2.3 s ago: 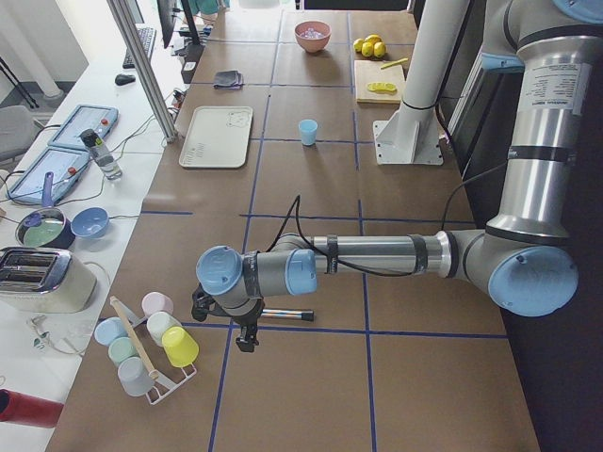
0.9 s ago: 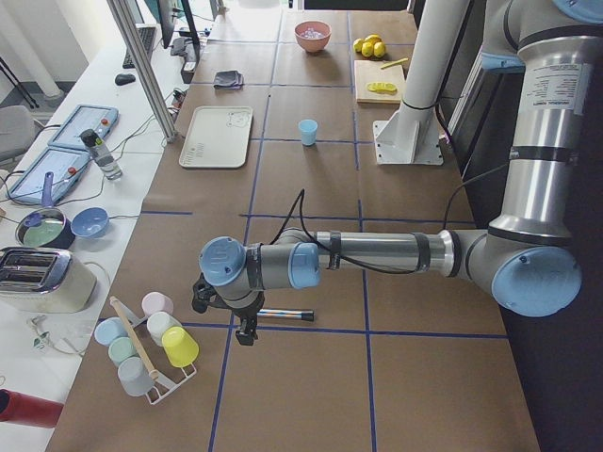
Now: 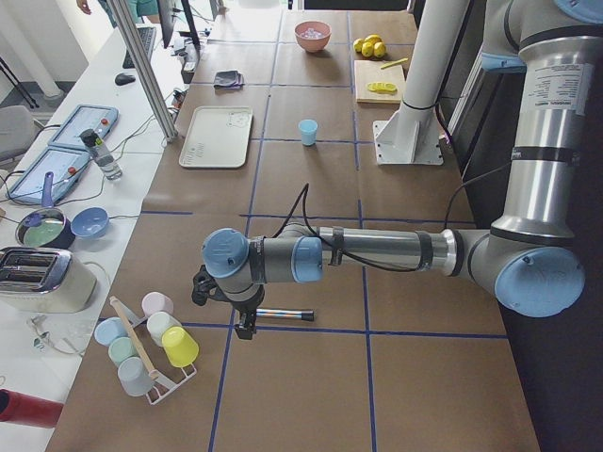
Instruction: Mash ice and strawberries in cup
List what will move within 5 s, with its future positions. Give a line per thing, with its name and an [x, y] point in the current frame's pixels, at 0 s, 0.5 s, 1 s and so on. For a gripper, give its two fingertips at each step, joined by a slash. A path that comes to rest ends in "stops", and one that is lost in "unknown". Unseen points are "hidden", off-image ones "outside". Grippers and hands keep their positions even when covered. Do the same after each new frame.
robot's left gripper: [253, 330]/[261, 296] [260, 325]/[268, 291] [264, 324]/[272, 290] stops
robot's right gripper: [291, 9]/[292, 3] [304, 13]/[306, 5] [312, 21]/[314, 13] [316, 30]/[317, 23] [317, 34]/[318, 27] [317, 37]/[317, 30] [317, 37]/[317, 31] [317, 37]/[317, 31] [317, 37]/[317, 31] [316, 35]/[316, 33] [311, 28]/[311, 26]

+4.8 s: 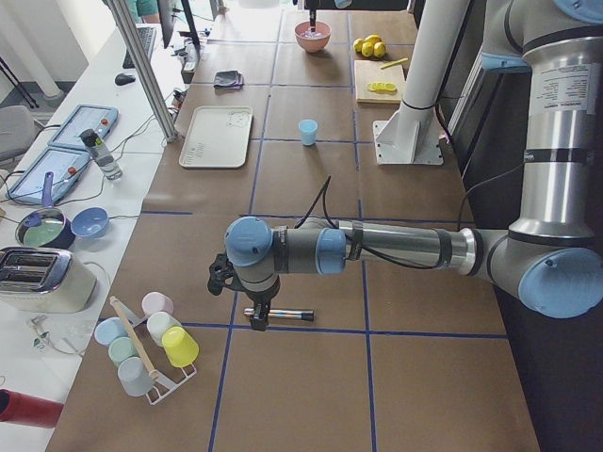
clear ice cube: [313, 33] [300, 45] [287, 58] [289, 82] [296, 112] [300, 121] [303, 123] [306, 125] hidden hidden hidden
robot's right gripper: [313, 30]/[313, 28] [301, 30]/[301, 28] [284, 53]/[284, 51] [289, 88]/[289, 85] [298, 118]/[299, 114] [302, 123]/[303, 119] [306, 124]/[306, 121] [307, 125]/[308, 120] [307, 120]/[309, 109] [295, 84]/[297, 73] [295, 48]/[294, 37]

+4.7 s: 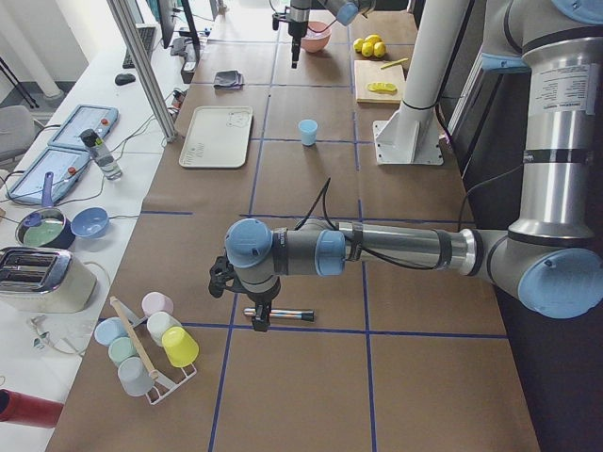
robot's right gripper: [294, 68]/[294, 57] [297, 36]/[294, 25] [303, 21]/[299, 11] [307, 27]/[304, 18] [313, 28]/[311, 20] [315, 31]/[313, 24] stops

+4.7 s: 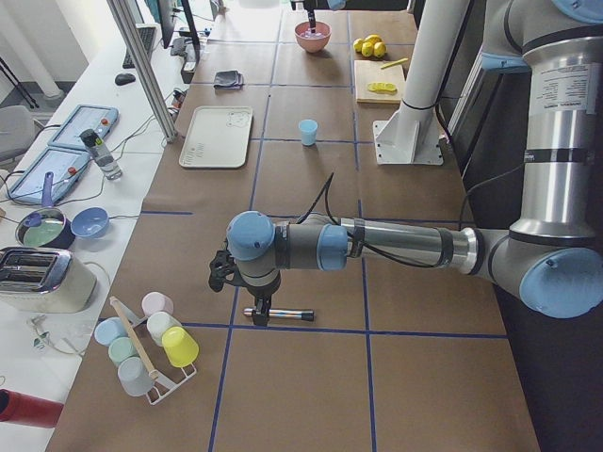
clear ice cube: [309, 34] [309, 34] [309, 34] [310, 32] [307, 31] [297, 33] [287, 34] [294, 62] [305, 99] [310, 114] [310, 117]
robot's right gripper: [314, 32]/[313, 27] [313, 32]/[312, 27] [312, 32]/[311, 28] [311, 31]/[310, 29] [314, 26]/[313, 24] [309, 21]/[307, 19] [290, 29]/[289, 27] [289, 66]/[289, 64] [309, 101]/[309, 98] [314, 117]/[314, 114] [313, 120]/[313, 117]

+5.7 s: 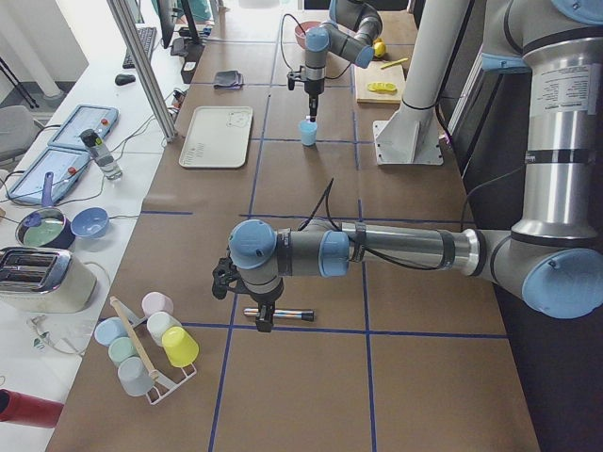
robot's right gripper: [313, 122]/[313, 117] [312, 122]/[312, 110] [304, 95]/[305, 84] [299, 52]/[301, 42] [303, 25]/[304, 15] [308, 23]/[308, 13] [308, 31]/[306, 21] [309, 35]/[308, 26] [309, 35]/[308, 28] stops

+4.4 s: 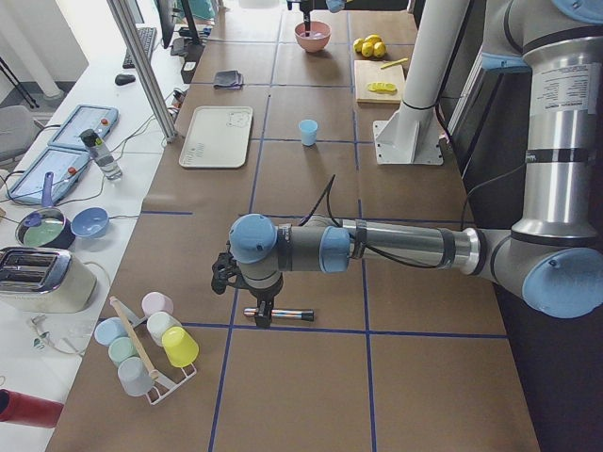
clear ice cube: [307, 37] [305, 35] [301, 33] [292, 28] [295, 63] [299, 98] hidden hidden hidden hidden hidden
robot's left gripper: [268, 319]/[274, 285] [268, 320]/[274, 285] [268, 320]/[274, 286] [268, 320]/[274, 286] [269, 323]/[275, 288] [270, 325]/[275, 290] [271, 327]/[276, 292] [269, 325]/[275, 291] [262, 305]/[271, 274] [271, 273]/[276, 246] [284, 255]/[288, 232]
robot's right gripper: [308, 35]/[307, 30] [307, 34]/[306, 32] [302, 29]/[302, 27] [292, 26]/[292, 23] [291, 68]/[291, 65] [300, 103]/[300, 100] [305, 121]/[305, 118] [308, 124]/[308, 118] [307, 118]/[307, 106] [302, 99]/[303, 87] [290, 68]/[289, 58]

